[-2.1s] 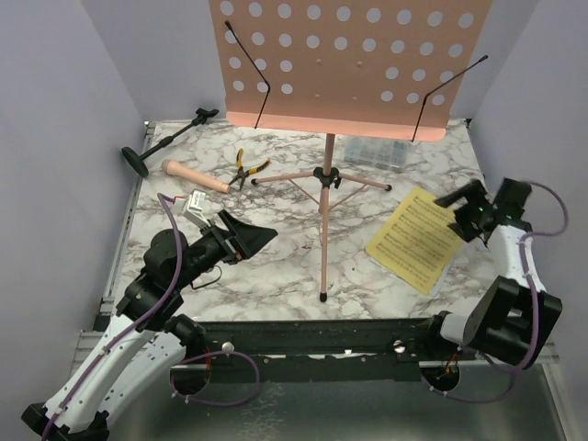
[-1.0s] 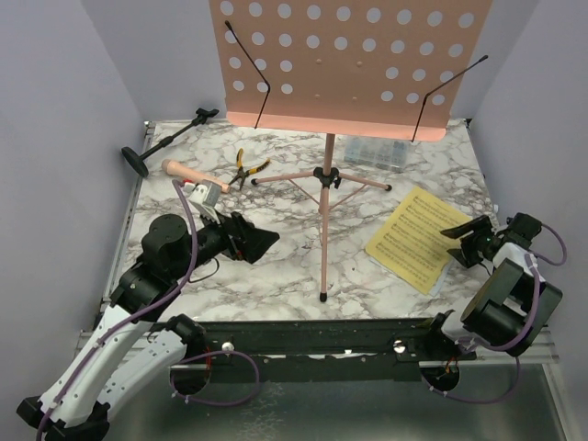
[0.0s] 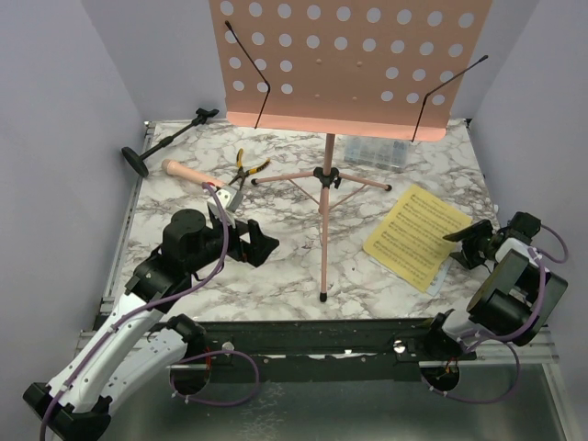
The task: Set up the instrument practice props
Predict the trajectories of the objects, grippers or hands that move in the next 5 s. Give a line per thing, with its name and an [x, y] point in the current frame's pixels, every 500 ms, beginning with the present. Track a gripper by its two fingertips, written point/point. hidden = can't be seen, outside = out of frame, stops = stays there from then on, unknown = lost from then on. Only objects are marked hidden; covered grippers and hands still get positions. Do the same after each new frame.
yellow sheet music: [417, 237] [414, 234] [411, 232] [406, 232] [401, 231] [396, 230] [370, 253] [370, 232] [373, 197] [375, 127] [381, 72]
robot's left gripper: [252, 227]/[279, 242] [252, 227]/[278, 241] [252, 227]/[278, 240] [254, 225]/[280, 237] [258, 221]/[282, 228] [253, 225]/[270, 226] [289, 232]/[290, 230] [325, 234]/[322, 238] [329, 199]/[329, 199] [326, 143]/[333, 150] [250, 106]/[274, 106]
robot's right gripper: [446, 237]/[452, 254] [446, 234]/[452, 250] [441, 232]/[446, 248] [434, 223]/[437, 237] [423, 224]/[423, 224] [396, 222]/[396, 222] [391, 252]/[391, 252] [398, 223]/[398, 222] [405, 195]/[403, 189] [409, 136]/[409, 136] [423, 69]/[423, 69]

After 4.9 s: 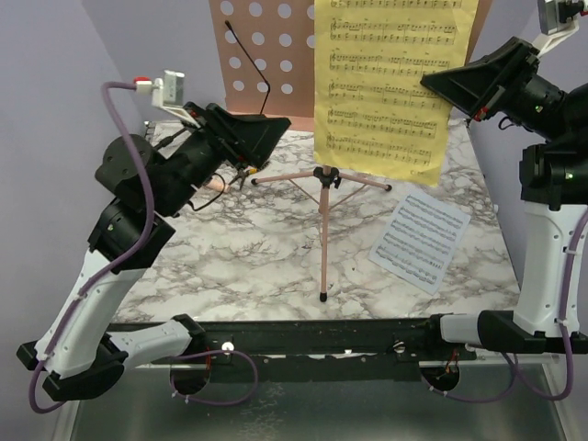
yellow sheet music: [388, 76] [355, 52] [337, 42] [341, 38] [332, 37] [311, 41] [299, 39] [279, 40] stops
robot's left gripper: [265, 115]/[287, 117] [246, 79]/[269, 67] [251, 74]/[269, 63] [251, 69]/[263, 60] [257, 69]/[265, 63] [260, 65]/[261, 64] [253, 69]/[253, 69] [259, 69]/[259, 69] [260, 68]/[260, 68] [260, 69]/[263, 67] [247, 73]/[260, 65]
robot's right gripper: [423, 77]/[423, 77] [390, 43]/[390, 43] [375, 33]/[375, 33] [379, 30]/[379, 30] [367, 34]/[367, 34] [345, 39]/[345, 39] [334, 38]/[334, 38] [306, 45]/[306, 45] [310, 39]/[310, 39] stops

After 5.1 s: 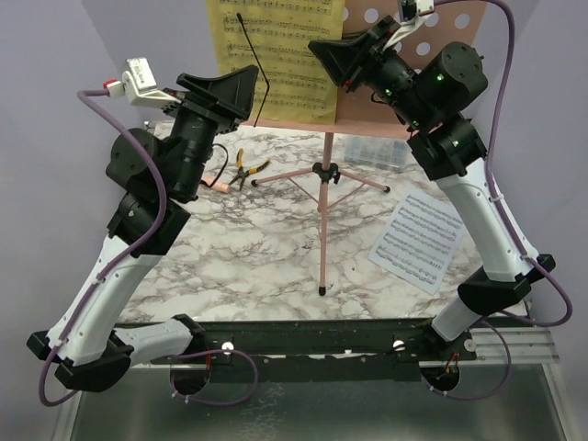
white sheet music: [420, 241] [420, 241] [420, 241] [419, 240] [414, 238] [409, 235] [406, 233] [406, 233] [399, 232] [411, 203] [412, 187]
robot's left gripper: [239, 75]/[255, 66] [230, 116]/[250, 110] [233, 190]/[250, 190] [250, 223]/[268, 218] [252, 228]/[270, 224] [252, 228]/[270, 224] [256, 229]/[275, 224] [257, 231]/[275, 226] stops
robot's right gripper: [311, 41]/[316, 38] [352, 71]/[377, 57] [380, 216]/[400, 208] [387, 224]/[411, 236] [452, 232]/[459, 257] [437, 225]/[440, 247] [443, 223]/[450, 244] [441, 222]/[450, 248] [422, 215]/[426, 238] [422, 223]/[422, 223] [399, 188]/[399, 188]

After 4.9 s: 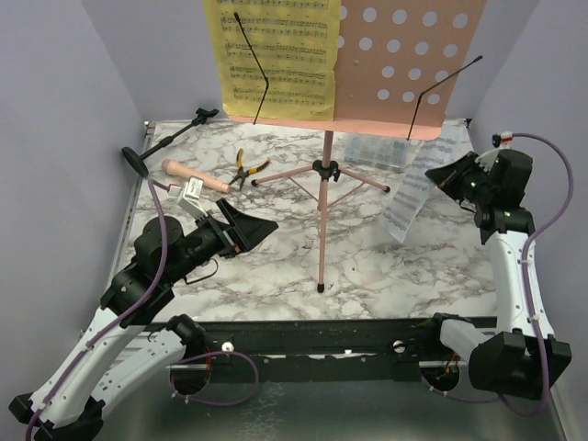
white sheet music: [422, 179] [372, 223] [322, 267] [319, 258] [313, 229] [309, 171] [324, 134] [339, 97] [354, 69] [369, 56] [375, 46]
robot's left gripper: [259, 230]/[278, 224] [265, 234]/[282, 229] [260, 238]/[262, 250] [295, 245]/[290, 256] [292, 237]/[291, 238] [294, 172]/[294, 172] [314, 128]/[314, 128] [325, 95]/[325, 95] [331, 65]/[331, 65] [342, 48]/[342, 48] [348, 35]/[348, 35]
robot's right gripper: [427, 174]/[427, 174] [333, 263]/[333, 263] [339, 264]/[339, 264] [354, 252]/[354, 252] [352, 235]/[352, 235] [418, 151]/[426, 152] [418, 100]/[432, 111] [428, 88]/[438, 100] [423, 81]/[430, 89] [436, 75]/[440, 81] [441, 73]/[442, 74]

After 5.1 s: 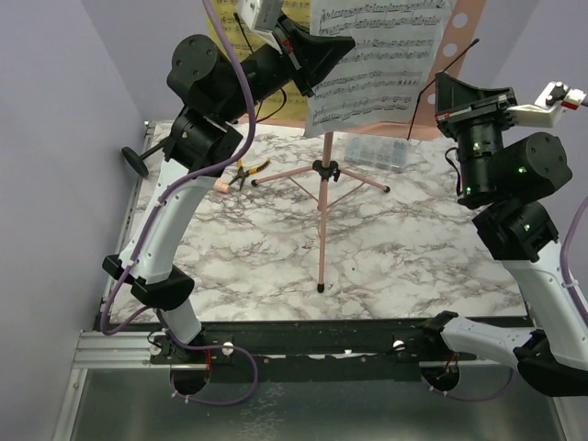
white sheet music: [376, 45] [383, 45] [389, 44] [394, 44] [393, 44] [394, 43] [397, 41] [397, 41] [398, 43] stops
robot's left gripper: [350, 37]/[350, 37] [353, 36]/[353, 36] [361, 33]/[361, 33] [366, 34]/[366, 34] [365, 34]/[365, 34] [365, 33]/[365, 33] [371, 34]/[371, 34] stops
robot's right gripper: [440, 73]/[441, 74] [440, 72]/[440, 72] [435, 66]/[435, 66] [435, 69]/[441, 71] [436, 70]/[449, 77] [420, 71]/[423, 72] [417, 70]/[417, 70] [414, 72]/[414, 72] [414, 72]/[414, 72] [414, 72]/[414, 72] [391, 72]/[391, 72]

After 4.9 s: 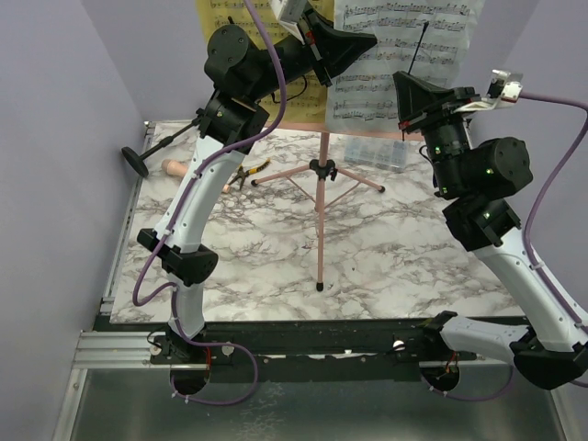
robot's left gripper: [371, 34]/[371, 34] [370, 34]/[370, 34] [367, 31]/[370, 34] [350, 20]/[367, 41] [327, 59]/[341, 82] [270, 209]/[271, 236] [260, 257]/[276, 255] [277, 267]/[288, 252] [295, 243]/[305, 229] [306, 224]/[319, 213] [289, 239]/[300, 227]
robot's right gripper: [398, 72]/[398, 72] [383, 72]/[387, 71] [386, 72]/[406, 70] [430, 98]/[453, 95] [414, 183]/[439, 183] [342, 234]/[366, 239] [365, 191]/[376, 205] [359, 177]/[369, 170] [341, 180]/[349, 166] [346, 174]/[357, 170] [321, 204]/[338, 204]

